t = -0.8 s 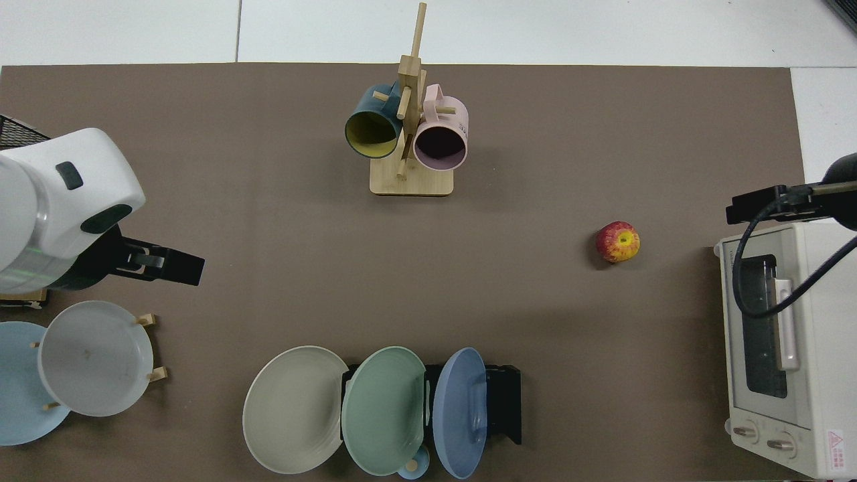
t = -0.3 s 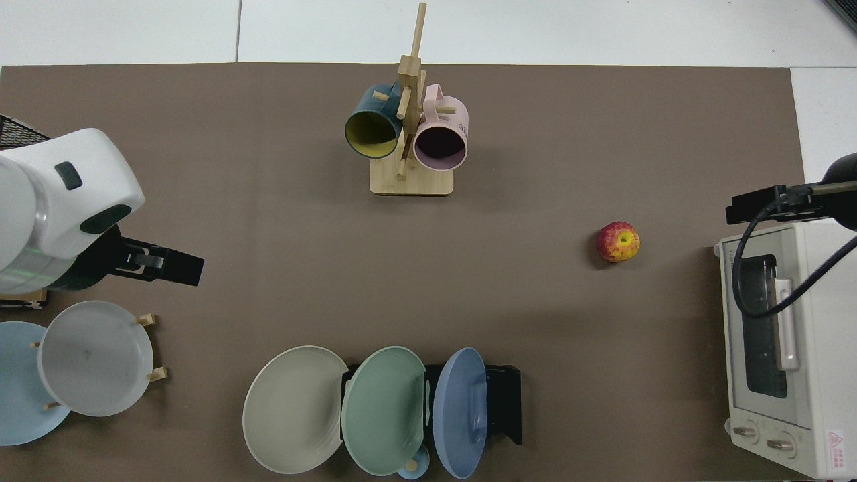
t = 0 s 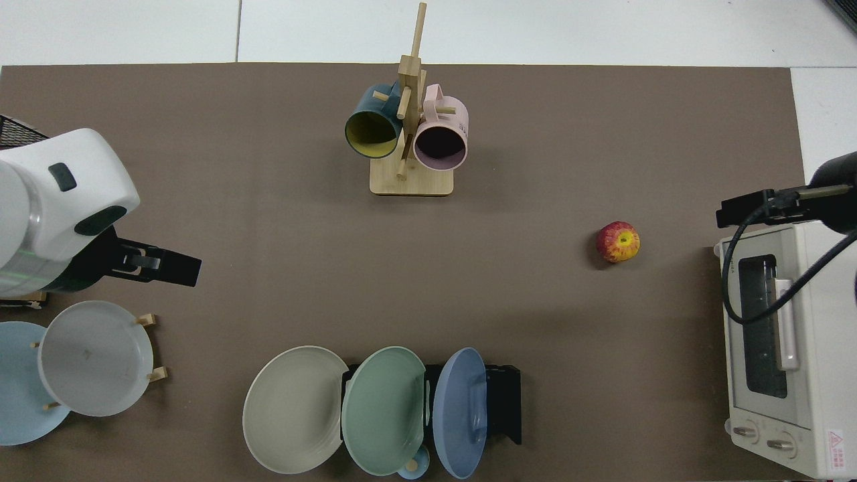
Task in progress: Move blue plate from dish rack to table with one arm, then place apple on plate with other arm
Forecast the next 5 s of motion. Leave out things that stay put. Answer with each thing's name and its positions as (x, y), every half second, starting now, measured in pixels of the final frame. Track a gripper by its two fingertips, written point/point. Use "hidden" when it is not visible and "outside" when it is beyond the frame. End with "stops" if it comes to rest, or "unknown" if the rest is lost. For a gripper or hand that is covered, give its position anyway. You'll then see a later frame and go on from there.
blue plate: (459, 412) (459, 412) (459, 412) (459, 412) (459, 412) (461, 413) (459, 414) (442, 397) (418, 341) (405, 283) (401, 265)
robot's left gripper: (188, 275)/(109, 261) (200, 280)/(122, 266) (300, 341)/(225, 323) (414, 387)/(344, 372) (478, 420)/(415, 411) (463, 420)/(426, 416) (439, 416)/(434, 415) (418, 397)/(412, 396) (377, 323)/(372, 323) (361, 273)/(356, 273) (360, 253)/(357, 253)
robot's right gripper: (795, 217)/(725, 221) (770, 207)/(702, 214) (711, 195)/(652, 201) (671, 206)/(620, 212) (647, 220)/(601, 225) (641, 233)/(595, 238) (632, 239)/(588, 244) (625, 241)/(593, 244) (626, 237)/(594, 241) (631, 228)/(598, 231) (642, 221)/(607, 225)

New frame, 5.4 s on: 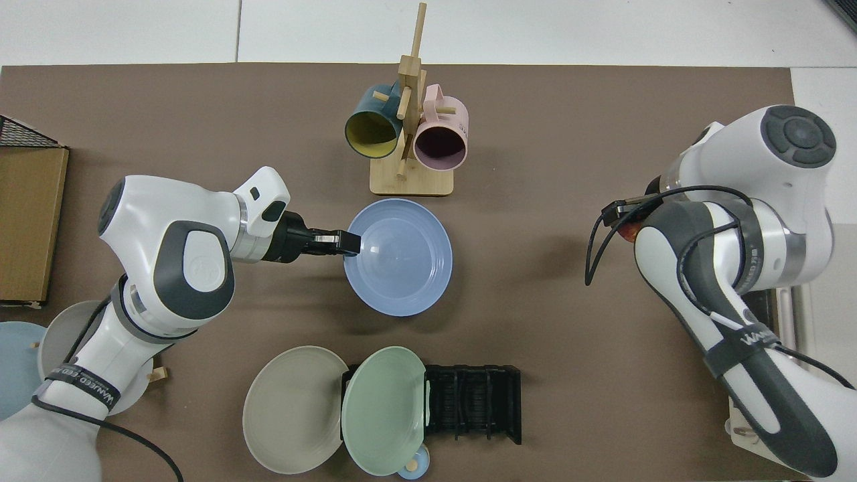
blue plate: (398, 257) (405, 256) (419, 262) stops
red and yellow apple: (637, 226) (651, 225) (652, 227) (628, 232) (522, 258) (470, 275) hidden hidden (426, 293) stops
robot's left gripper: (360, 246)/(357, 247) (375, 252)/(369, 252) (377, 250)/(349, 249) (296, 252)/(254, 239) (229, 243)/(160, 223) (203, 269)/(128, 249) (183, 270)/(108, 252) (172, 265)/(96, 248) (175, 256)/(99, 238) (166, 255)/(88, 238) (162, 254)/(85, 239)
robot's right gripper: (658, 216)/(620, 220) (666, 219)/(627, 224) (665, 219)/(626, 224) (649, 222)/(610, 226) (539, 255)/(499, 251) (456, 288)/(419, 283) (445, 296)/(411, 291) (448, 294)/(400, 287) (496, 240)/(442, 236) (664, 185)/(607, 187) (759, 208)/(692, 214)

